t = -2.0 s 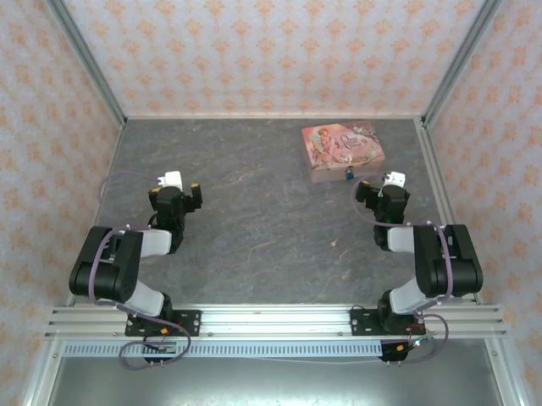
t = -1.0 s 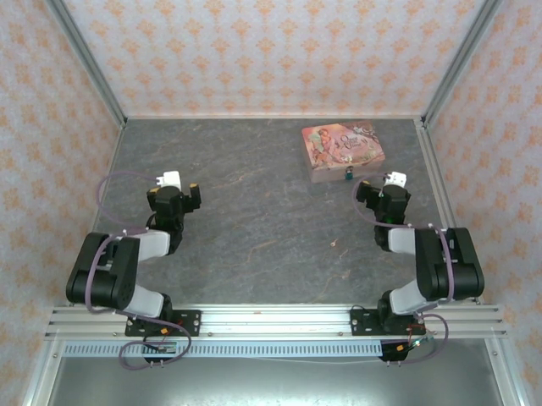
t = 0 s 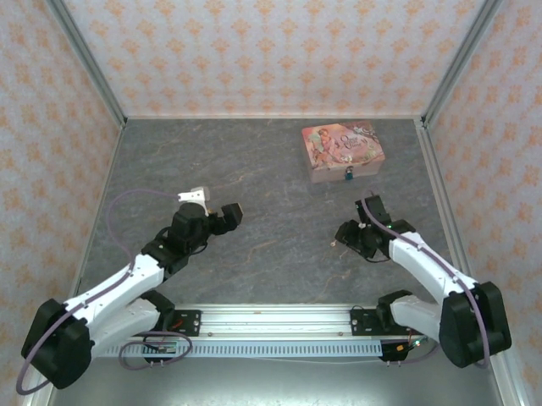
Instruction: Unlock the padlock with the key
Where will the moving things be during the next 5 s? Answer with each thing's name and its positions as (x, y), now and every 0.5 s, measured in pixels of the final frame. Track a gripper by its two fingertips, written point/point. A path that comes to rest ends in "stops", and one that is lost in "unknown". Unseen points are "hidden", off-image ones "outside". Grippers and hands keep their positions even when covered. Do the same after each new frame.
robot's left gripper: (210, 211)/(236, 206) (224, 212)/(250, 208) (224, 212)/(250, 207) (224, 212)/(250, 208) (224, 212)/(250, 208) (224, 211)/(251, 206) (224, 211)/(250, 205) (235, 194)/(256, 184) (262, 195)/(274, 187) (281, 201)/(290, 195) (289, 200)/(295, 195)
robot's right gripper: (341, 237)/(353, 244) (330, 244)/(340, 250) (331, 245)/(339, 250) (329, 236)/(337, 241) (329, 239)/(337, 243) (333, 241)/(336, 243) (332, 234)/(332, 234) (311, 204)/(311, 204) (297, 200)/(297, 200) (294, 202)/(295, 201) (293, 203)/(293, 202)

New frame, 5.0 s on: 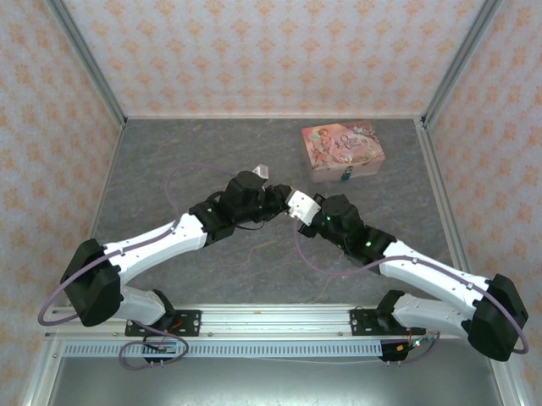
small metal key: hidden hidden (290, 200) (283, 199) (279, 201) (281, 204) (280, 206) (280, 206) (293, 215) (318, 215) (324, 217)
robot's left gripper: (289, 200)/(295, 195) (290, 198)/(293, 195) (291, 196)/(291, 196) (279, 192)/(279, 192) (279, 196)/(279, 196) (282, 200)/(282, 200) (282, 200)/(282, 200) (281, 201)/(281, 201) (255, 179)/(274, 186) (278, 168)/(303, 166) (294, 167)/(316, 160)
robot's right gripper: (293, 203)/(293, 202) (293, 202)/(293, 202) (293, 202)/(294, 201) (293, 218)/(303, 202) (289, 218)/(292, 208) (285, 214)/(285, 207) (280, 211)/(281, 208) (281, 211)/(281, 211) (295, 214)/(295, 214) (320, 214)/(320, 214) (326, 219)/(326, 219)

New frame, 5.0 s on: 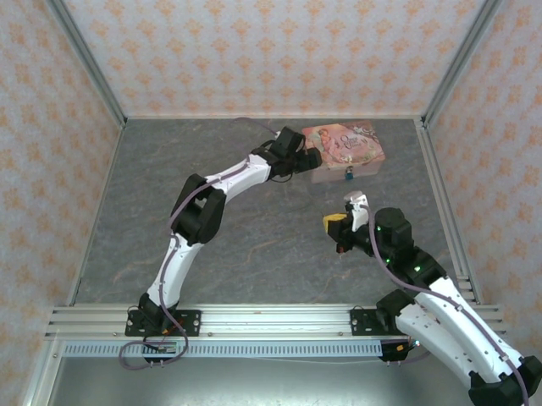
small metal key: (324, 217) (329, 214) (334, 210) (332, 211) (330, 214) (319, 215) (303, 199) (298, 187) (296, 179) stops
small teal padlock: (349, 173) (337, 183) (324, 193) (305, 198) (282, 203) (273, 206) stops
pink illustrated box: (343, 151) (333, 159) (322, 168) (307, 173) (288, 178) (281, 180) stops
robot's left gripper: (294, 166)/(316, 160) (294, 168)/(315, 161) (273, 181)/(293, 175) (243, 205)/(264, 198) (224, 192)/(245, 183) (211, 191)/(236, 184) (224, 211)/(250, 216) (240, 217)/(262, 223) (251, 214)/(270, 220) (258, 213)/(275, 219) (265, 211)/(279, 215)
robot's right gripper: (326, 219)/(326, 219) (331, 217)/(331, 216) (336, 214)/(337, 214) (334, 216)/(334, 216) (332, 218)/(332, 218) (323, 221)/(323, 221) (305, 201)/(305, 201) (297, 181)/(297, 181) stops

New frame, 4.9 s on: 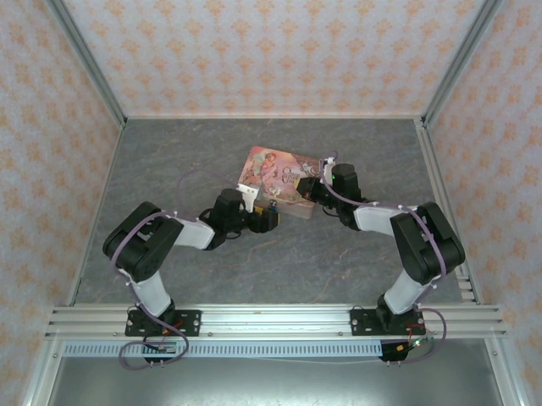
small metal key: (296, 178) (296, 178) (296, 178) (295, 179) (295, 180) (295, 180) (294, 181) (293, 181) (293, 182) (298, 186) (298, 210)
robot's left gripper: (263, 210)/(279, 215) (266, 209)/(280, 213) (269, 207)/(279, 211) (275, 208)/(284, 211) (275, 208)/(283, 210) (274, 207)/(282, 208) (273, 206)/(281, 207) (271, 205)/(280, 205) (272, 204)/(278, 204) (274, 202)/(278, 201) (283, 204)/(286, 203)
robot's right gripper: (296, 184)/(296, 184) (296, 184)/(296, 184) (296, 184)/(296, 184) (296, 185)/(296, 185) (296, 185)/(296, 185) (295, 185)/(296, 185) (295, 186)/(295, 186) (295, 186)/(295, 186) (294, 186)/(294, 186) (299, 189)/(299, 189) (302, 211)/(302, 211)

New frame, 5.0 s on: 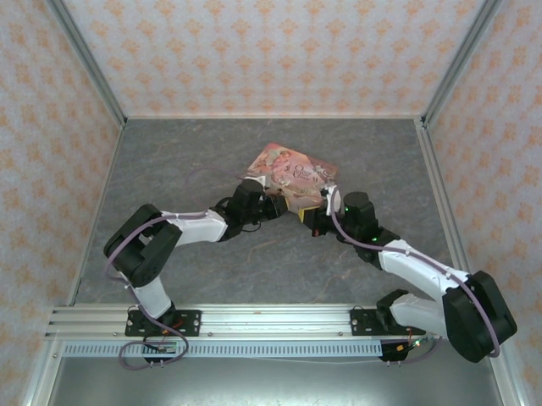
small metal key: (298, 210) (298, 217) (297, 222) (296, 218) (295, 215) (294, 214) (292, 213) stops
robot's right gripper: (302, 212)/(302, 212) (302, 222)/(302, 222) (301, 225)/(301, 225) (298, 218)/(299, 218) (298, 217)/(298, 217) (297, 216)/(297, 216) stops

